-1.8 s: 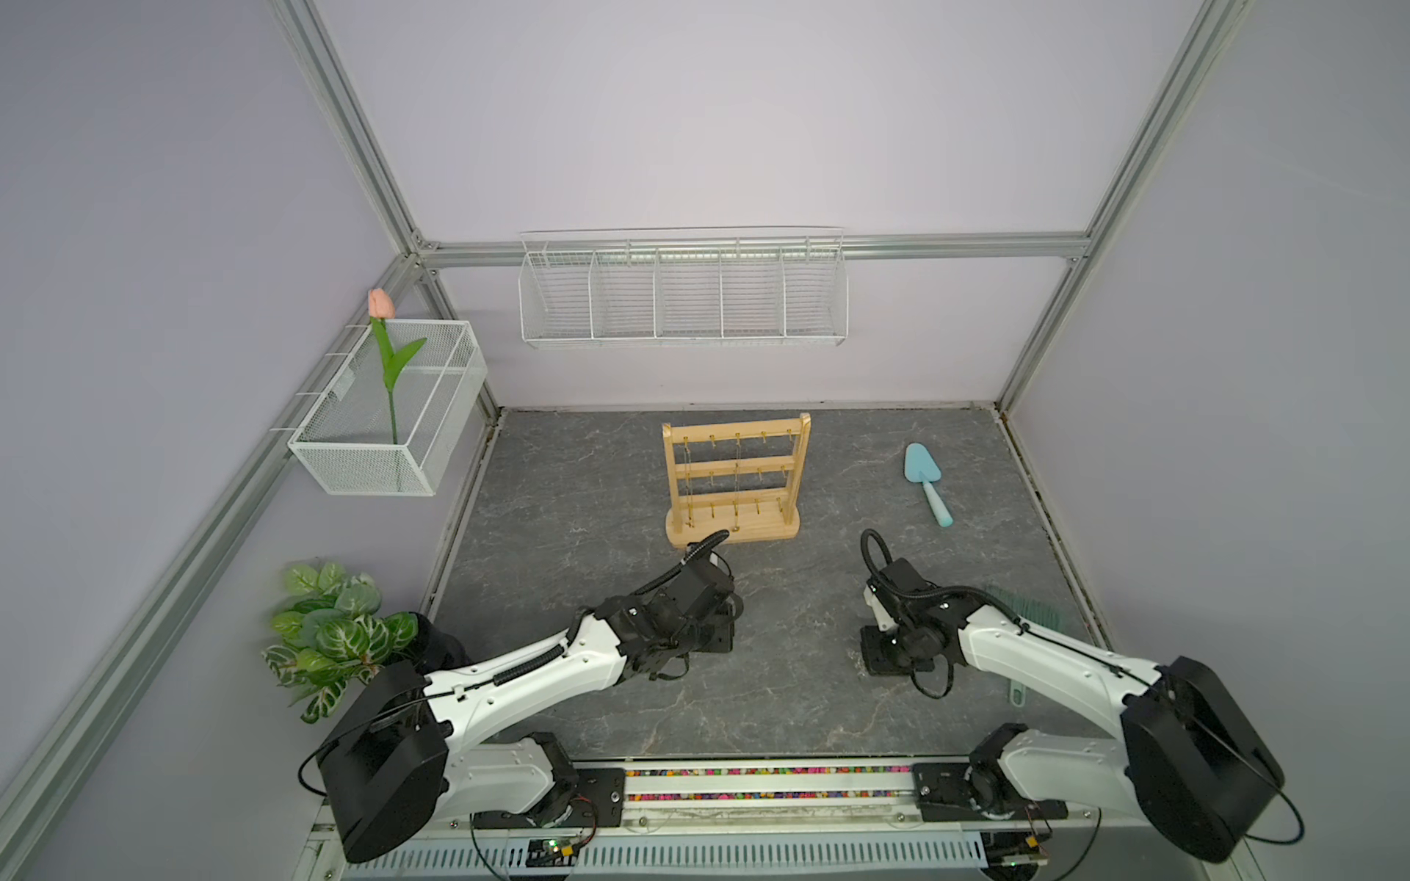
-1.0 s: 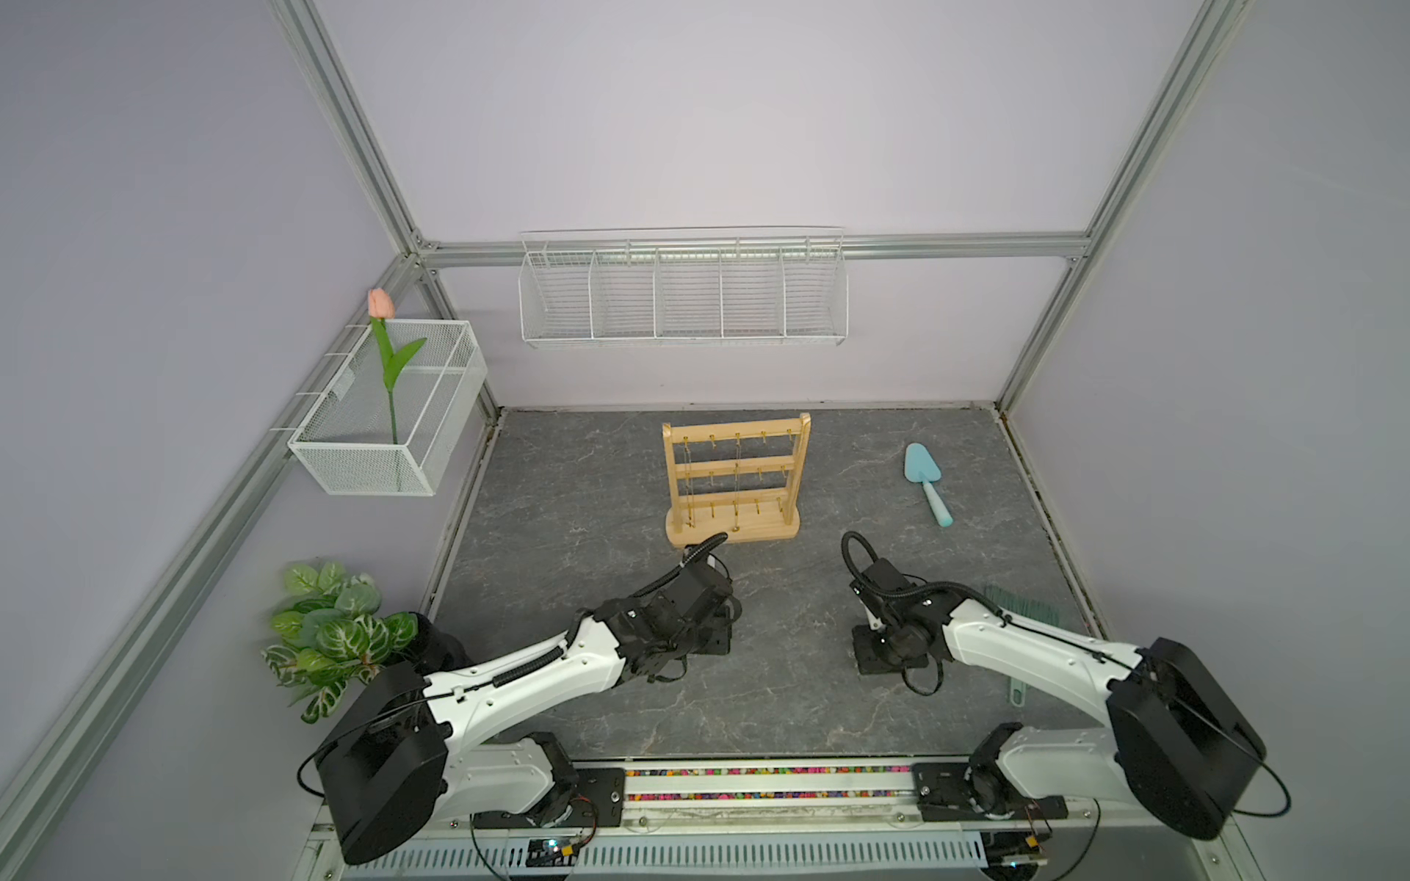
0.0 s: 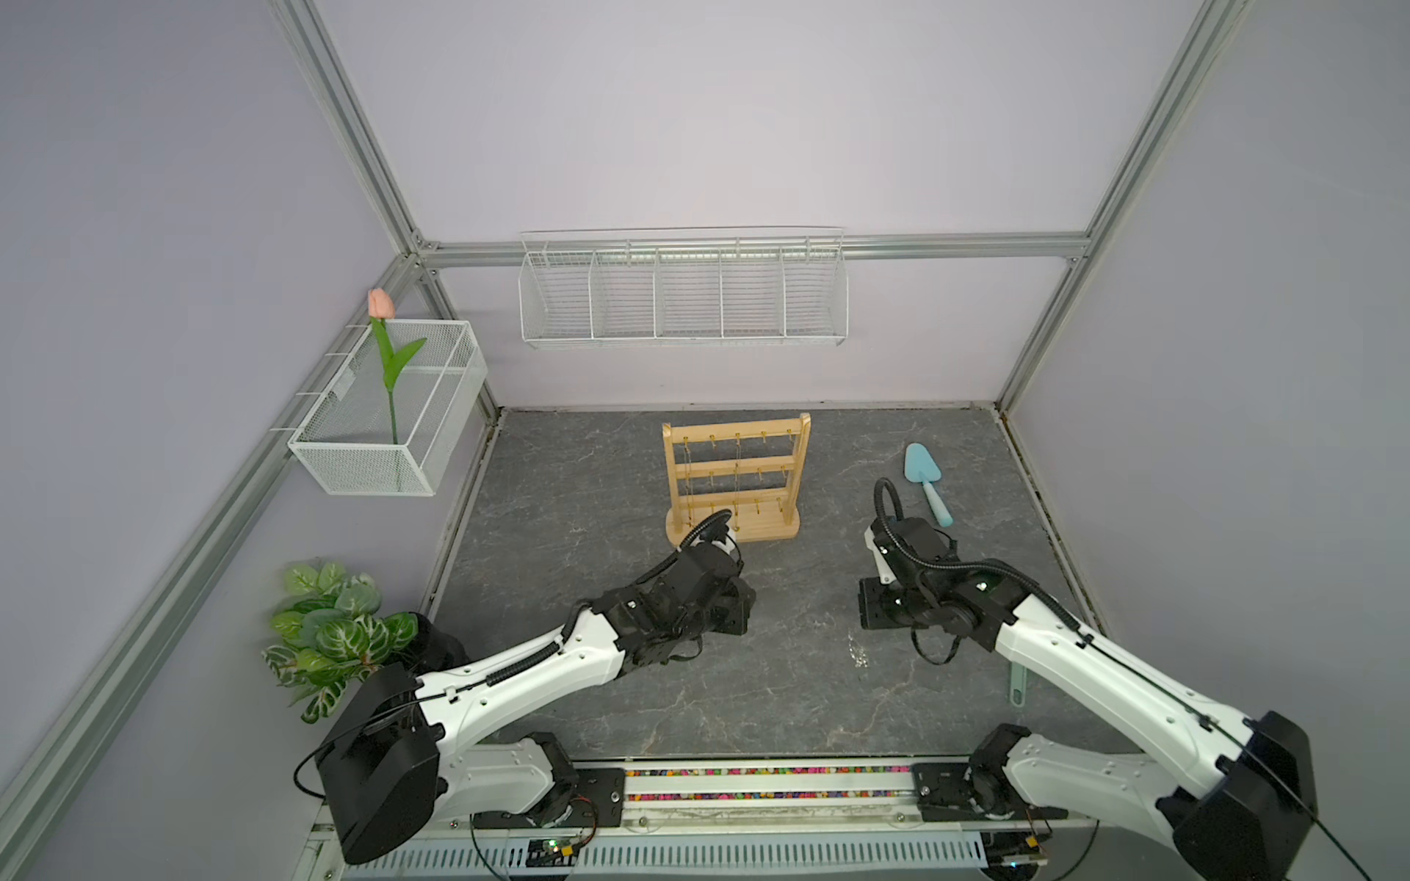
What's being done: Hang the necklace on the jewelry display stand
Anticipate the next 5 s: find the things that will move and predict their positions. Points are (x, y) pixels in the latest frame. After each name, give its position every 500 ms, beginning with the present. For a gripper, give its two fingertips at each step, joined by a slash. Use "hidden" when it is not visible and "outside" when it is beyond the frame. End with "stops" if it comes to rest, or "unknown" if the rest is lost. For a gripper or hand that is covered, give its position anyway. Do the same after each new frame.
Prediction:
robot's left gripper: (736, 595)/(754, 596) (764, 575)/(783, 581) (739, 579)/(759, 583) (731, 579)/(750, 583) (730, 579)/(750, 582) (748, 567)/(767, 570) (748, 566)/(767, 569) (732, 575)/(751, 577) (720, 573)/(740, 575) stops
robot's right gripper: (863, 603)/(863, 603) (847, 603)/(858, 602) (840, 632)/(855, 630) (845, 636)/(854, 634) (847, 633)/(847, 633) (834, 601)/(835, 600) (830, 622)/(845, 619) (834, 638)/(848, 635) (839, 638)/(846, 636) (840, 638)/(841, 638) (841, 623)/(842, 623)

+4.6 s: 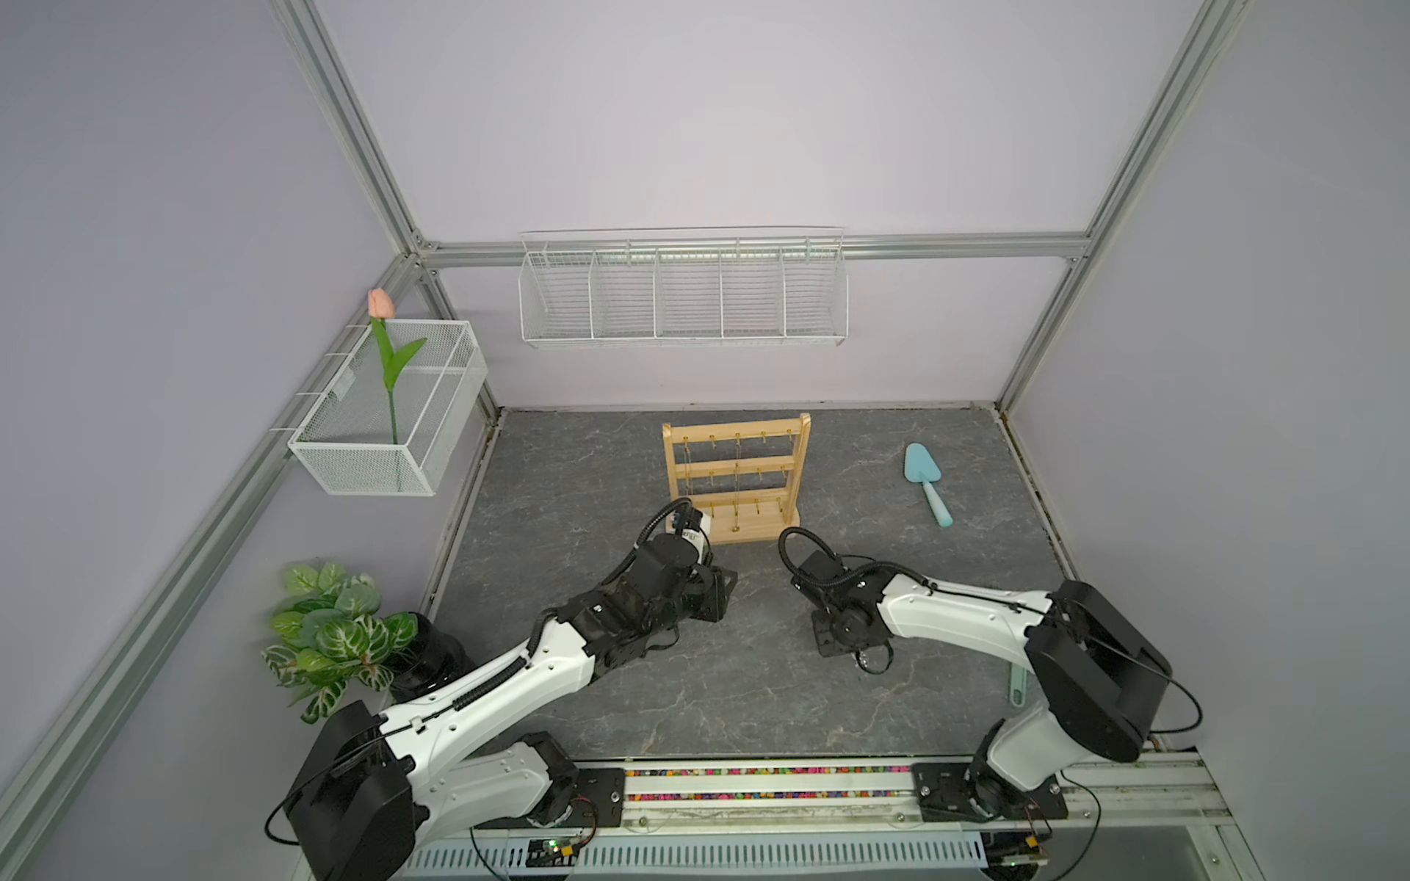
robot's left gripper: (715, 575)/(735, 577) (721, 578)/(740, 580) (767, 587)/(787, 593) (743, 576)/(764, 581) (739, 580)/(760, 584) (736, 578)/(758, 583) (737, 579)/(758, 584) (779, 598)/(798, 606) (817, 619)/(833, 631) (833, 627)/(849, 644) (848, 608)/(864, 625)
robot's right gripper: (840, 638)/(841, 638) (843, 620)/(844, 619) (841, 586)/(846, 585) (833, 634)/(852, 628) (837, 640)/(848, 637) (840, 640)/(842, 640) (853, 637)/(854, 636) (857, 620)/(858, 620) (860, 607)/(861, 606) (858, 594)/(859, 594) (858, 593)/(859, 593)

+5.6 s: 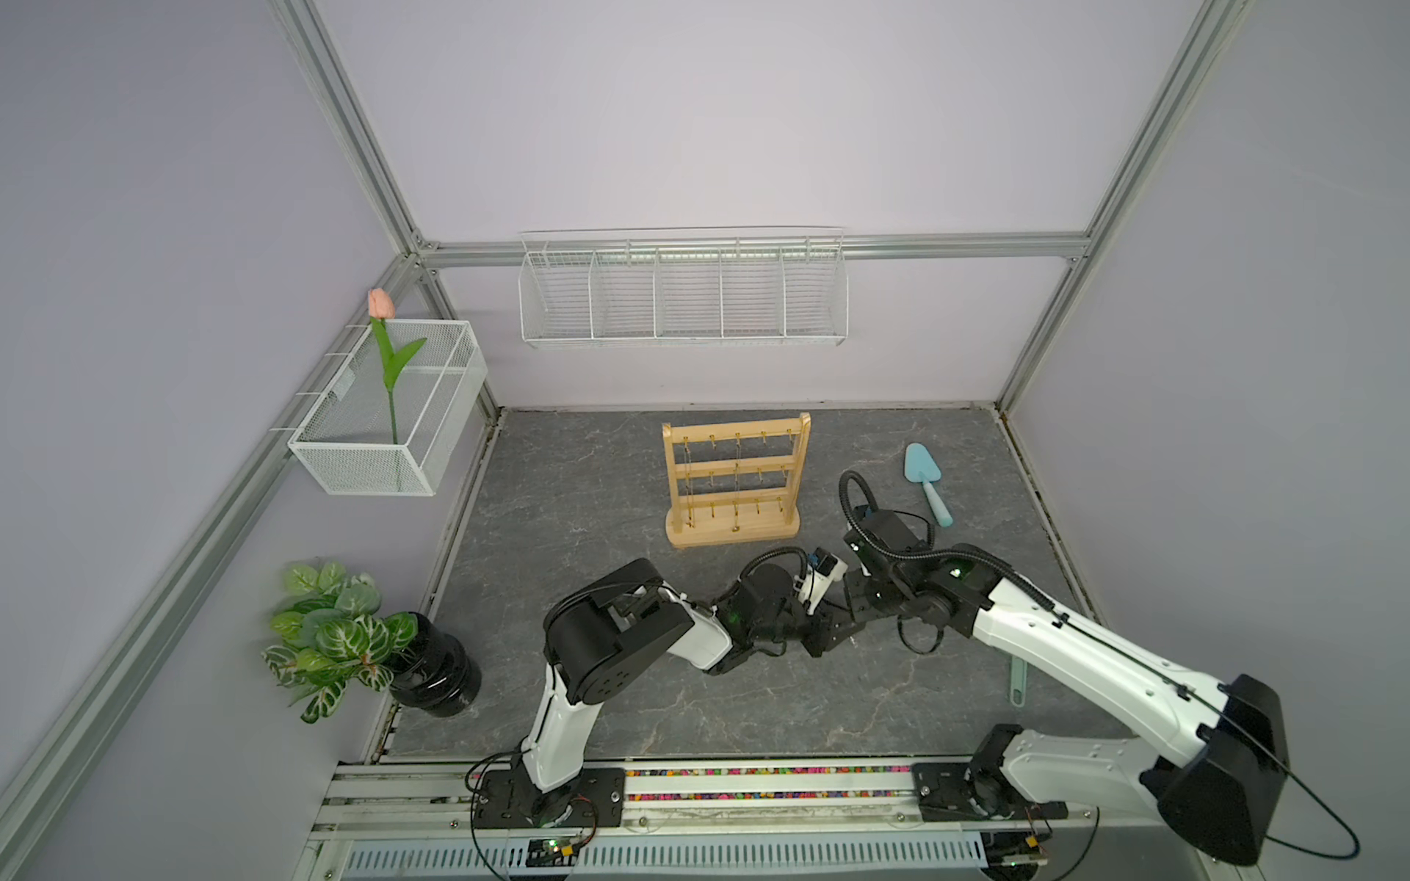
thin silver necklace: (853, 637) (855, 632) (857, 626) (853, 599) (847, 576) (827, 573) (809, 570) stops
robot's left gripper: (859, 620)/(865, 628) (863, 627)/(864, 628) (874, 615)/(874, 616) (873, 582)/(874, 583) (825, 538)/(826, 539) (810, 534)/(812, 534) stops
robot's right gripper: (859, 589)/(860, 588) (861, 587)/(862, 587) (849, 589)/(861, 587) (869, 544)/(892, 541) (851, 544)/(865, 540) (815, 545)/(822, 540) (807, 543)/(812, 539) stops

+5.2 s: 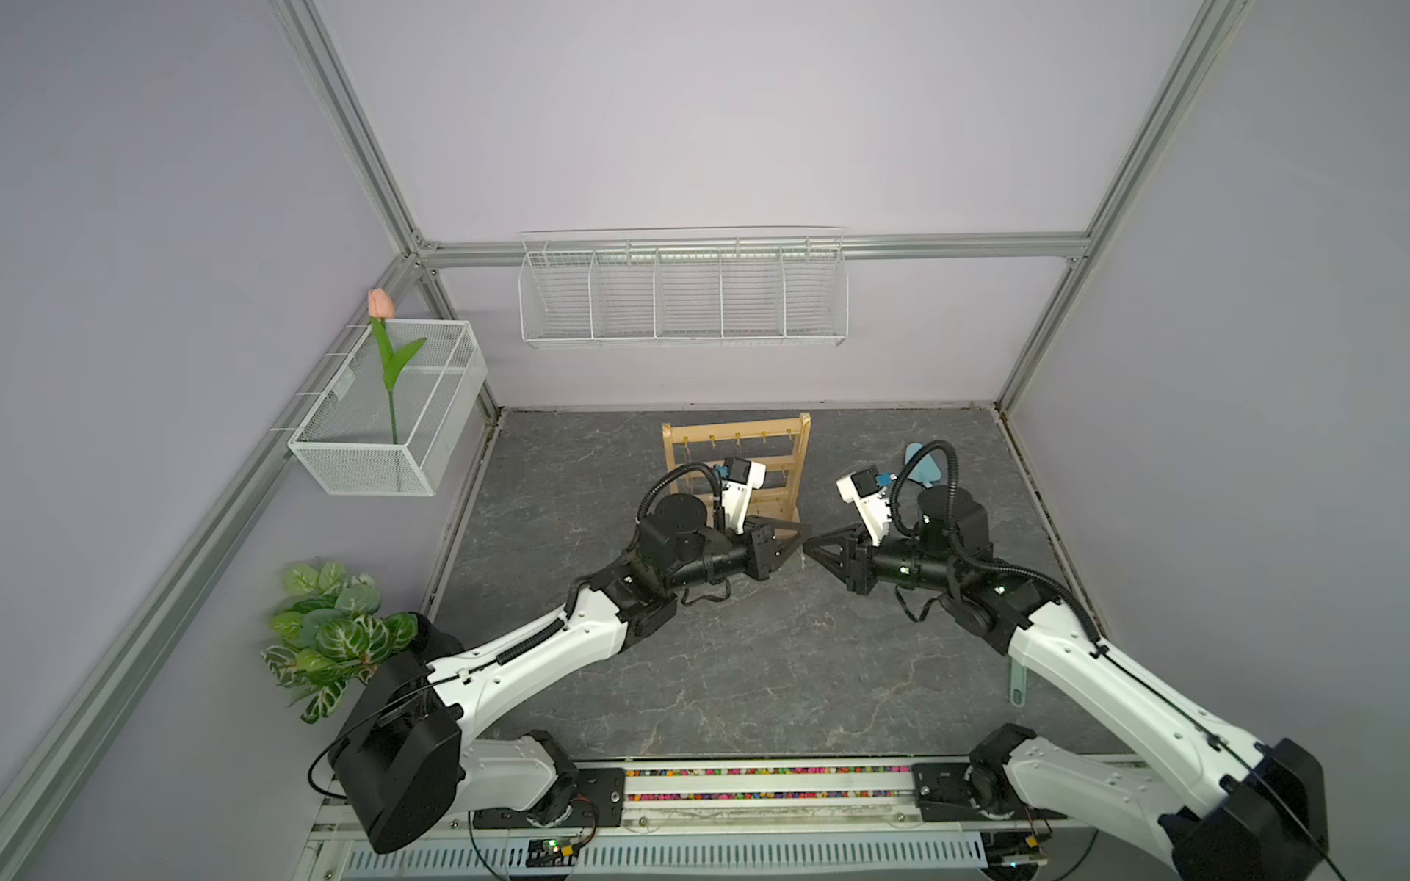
robot's right gripper: (803, 547)/(805, 545) (802, 544)/(804, 541) (802, 544)/(804, 542) (800, 539)/(802, 537) (798, 536)/(800, 533) (798, 533)/(799, 532) (793, 530)/(796, 528) (788, 528)/(791, 525) (797, 526)/(797, 526) (807, 516)/(807, 515) (813, 509)/(814, 509)

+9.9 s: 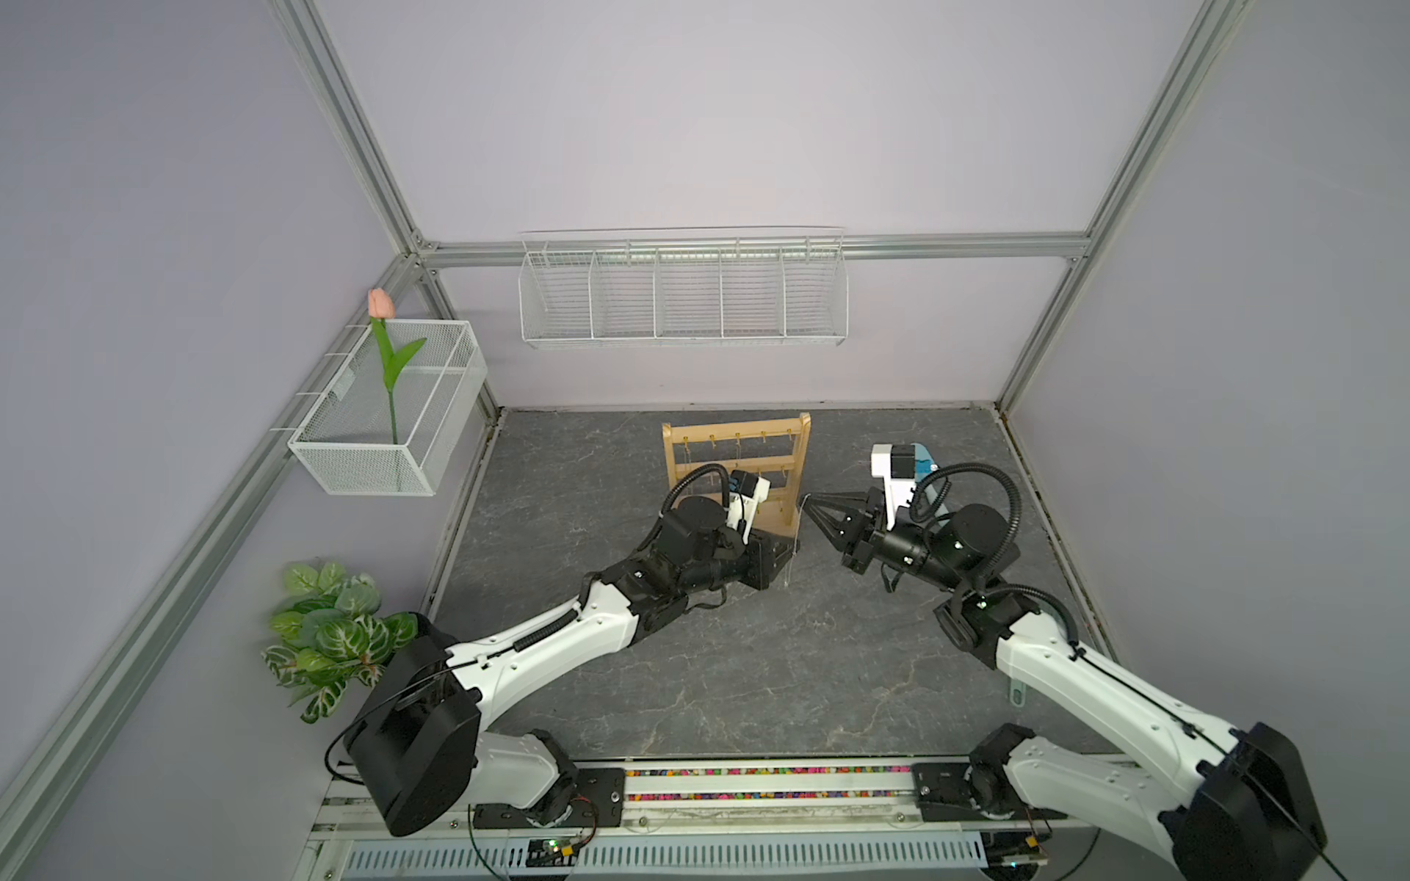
thin silver necklace: (797, 546) (789, 548) (783, 550) (778, 549) (778, 549) (777, 550) (776, 550) (773, 551) (777, 544) (801, 519) (802, 496)
robot's left gripper: (790, 543)/(799, 546) (787, 537)/(801, 542) (789, 530)/(793, 531) (785, 521)/(785, 521) (768, 503)/(769, 503) (771, 498)/(771, 498) (774, 502)/(774, 502) (774, 496)/(775, 496) (769, 487)/(769, 487) (781, 480)/(781, 480) (776, 437)/(777, 437)
robot's right gripper: (800, 499)/(800, 498) (791, 503)/(791, 502) (785, 509)/(785, 508) (778, 508)/(779, 506) (783, 511)/(786, 506) (775, 526)/(782, 514) (767, 516)/(774, 508) (759, 516)/(763, 513) (781, 503)/(781, 502) (803, 475)/(804, 475) (813, 455)/(813, 455)

